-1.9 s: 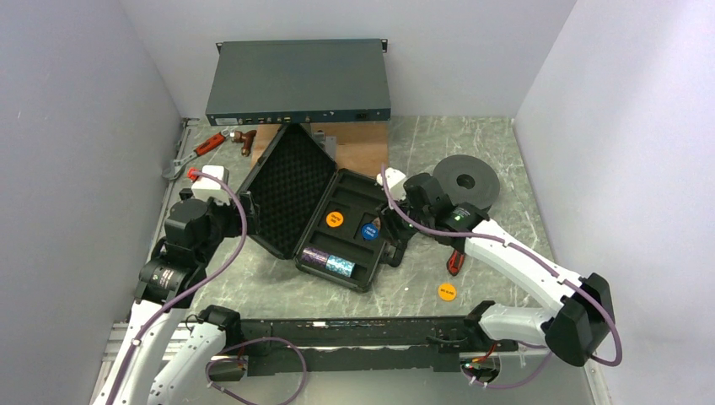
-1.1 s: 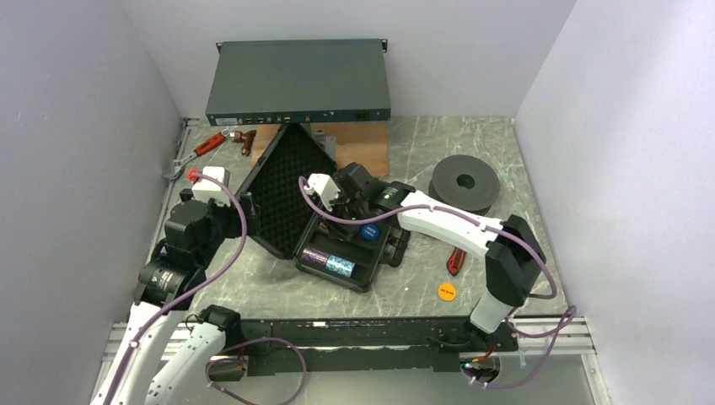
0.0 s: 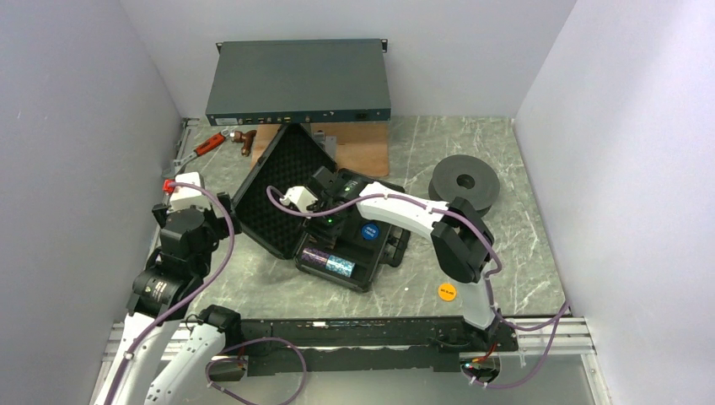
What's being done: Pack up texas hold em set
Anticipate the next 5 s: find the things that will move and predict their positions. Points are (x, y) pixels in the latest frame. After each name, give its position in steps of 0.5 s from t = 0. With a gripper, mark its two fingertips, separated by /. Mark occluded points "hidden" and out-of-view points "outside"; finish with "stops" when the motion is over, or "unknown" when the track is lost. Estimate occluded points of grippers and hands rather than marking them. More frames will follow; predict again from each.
robot's left gripper: (190, 215)/(230, 207) (189, 216)/(228, 207) (191, 215)/(230, 207) (193, 215)/(232, 208) (194, 215)/(234, 208) (196, 215)/(235, 208) (196, 215)/(235, 209) (216, 207)/(253, 208) (275, 201)/(303, 215) (347, 198)/(358, 228) (399, 193)/(397, 223)
robot's right gripper: (322, 244)/(326, 235) (323, 246)/(327, 236) (322, 246)/(326, 236) (319, 247)/(326, 233) (328, 235)/(329, 234) (334, 244)/(334, 244) (334, 244)/(334, 244) (348, 227)/(357, 218) (401, 206)/(434, 201) (445, 182)/(477, 195) (476, 159)/(507, 178)

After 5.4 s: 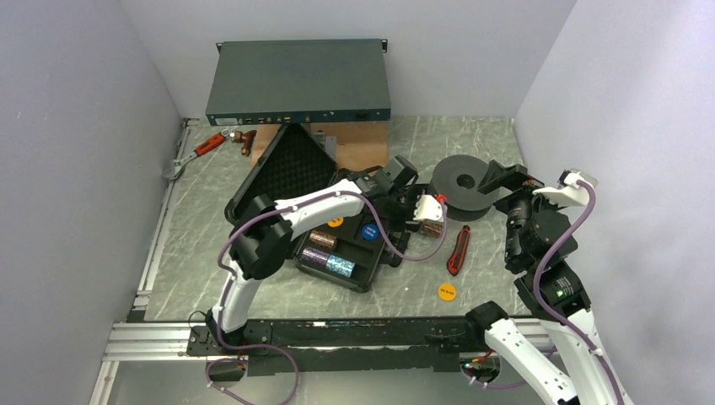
robot's left gripper: (418, 205)/(413, 230) (430, 212)/(425, 232) (432, 218)/(427, 237) (432, 221)/(427, 240) (432, 227)/(429, 238) (428, 232)/(424, 243) (427, 239)/(423, 251) (407, 243)/(402, 256) (380, 232)/(377, 244) (360, 237)/(357, 249) (356, 237)/(353, 249)
robot's right gripper: (491, 161)/(524, 179) (490, 163)/(523, 180) (484, 167)/(517, 182) (479, 169)/(512, 183) (479, 169)/(511, 183) (474, 167)/(507, 180) (475, 163)/(508, 177) (472, 164)/(504, 177) (466, 167)/(498, 180) (462, 170)/(494, 182) (460, 172)/(492, 184)

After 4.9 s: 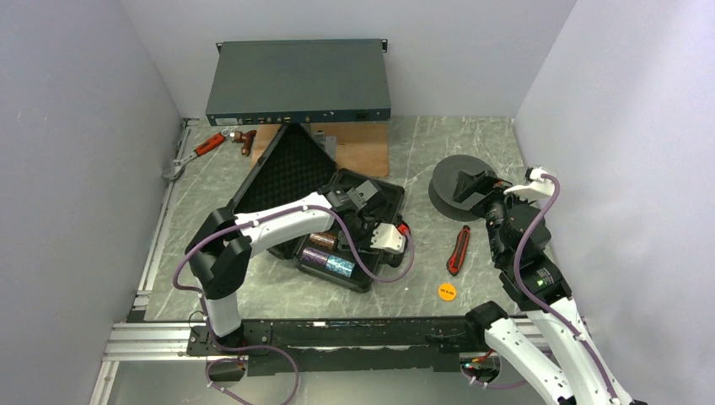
robot's left gripper: (356, 237)/(354, 249) (352, 237)/(350, 250) (347, 242)/(345, 254) (348, 228)/(342, 257) (342, 222)/(337, 254) (318, 195)/(329, 229) (256, 189)/(288, 204) (235, 189)/(269, 196) (239, 189)/(272, 198) stops
robot's right gripper: (460, 171)/(492, 183) (457, 172)/(489, 183) (455, 174)/(487, 185) (455, 175)/(486, 186) (452, 178)/(484, 188) (424, 189)/(452, 193) (390, 228)/(399, 227) (369, 254)/(370, 254) (359, 254)/(359, 254) (356, 255)/(356, 255) (358, 247)/(365, 245)

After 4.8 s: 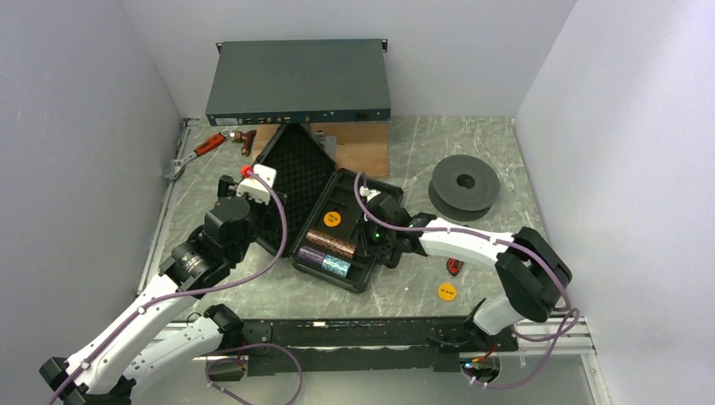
orange big blind button: (447, 292) (447, 292) (447, 292) (447, 292) (447, 292) (447, 292) (446, 292) (417, 274) (406, 266) stops
robot's right gripper: (356, 252)/(359, 251) (365, 243)/(387, 238) (409, 250)/(442, 256) (421, 270)/(453, 281) (432, 284)/(458, 299) (436, 284)/(456, 299) (441, 289)/(454, 298) (428, 278)/(441, 284) (396, 277)/(411, 276) (395, 270)/(418, 267) (400, 266)/(418, 263)

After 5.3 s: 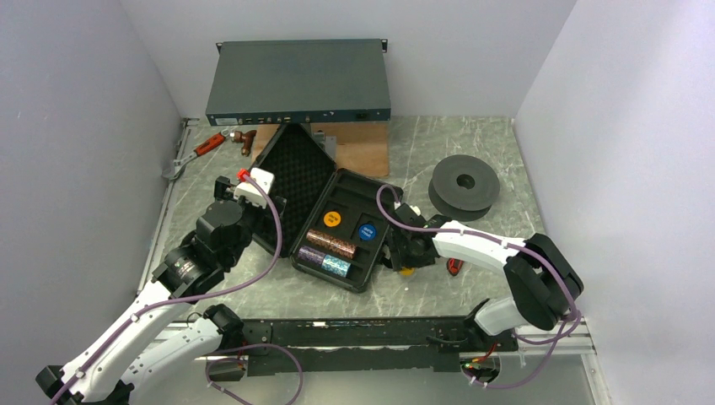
orange big blind button: (407, 267) (407, 267) (407, 267) (407, 267) (407, 267) (411, 265) (409, 252) (396, 238) (380, 231) (370, 231) (368, 233)
robot's right gripper: (397, 269)/(417, 265) (397, 270)/(417, 266) (397, 271)/(413, 267) (398, 270)/(412, 267) (399, 271)/(412, 267) (403, 269)/(416, 266) (402, 257)/(416, 253) (390, 241)/(404, 236) (370, 231)/(383, 227) (363, 235)/(376, 230) (363, 236)/(375, 231)

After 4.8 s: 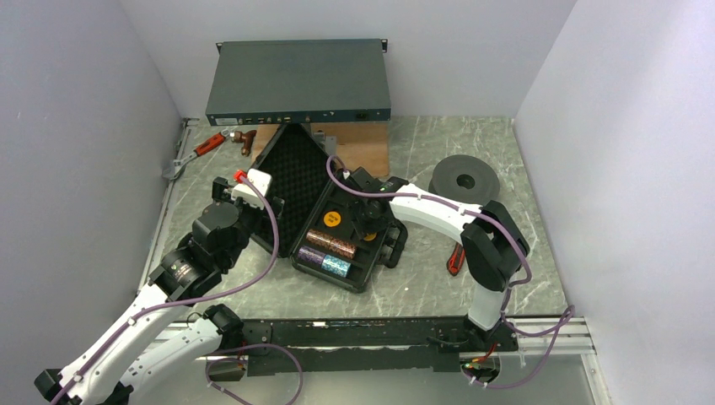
robot's right gripper: (363, 236)/(375, 230) (362, 236)/(374, 230) (362, 236)/(374, 230) (362, 235)/(375, 230) (360, 236)/(377, 228) (359, 235)/(378, 226) (361, 225)/(371, 221) (364, 232)/(370, 229) (364, 232)/(370, 229) (362, 214)/(377, 209) (374, 223)/(405, 215)

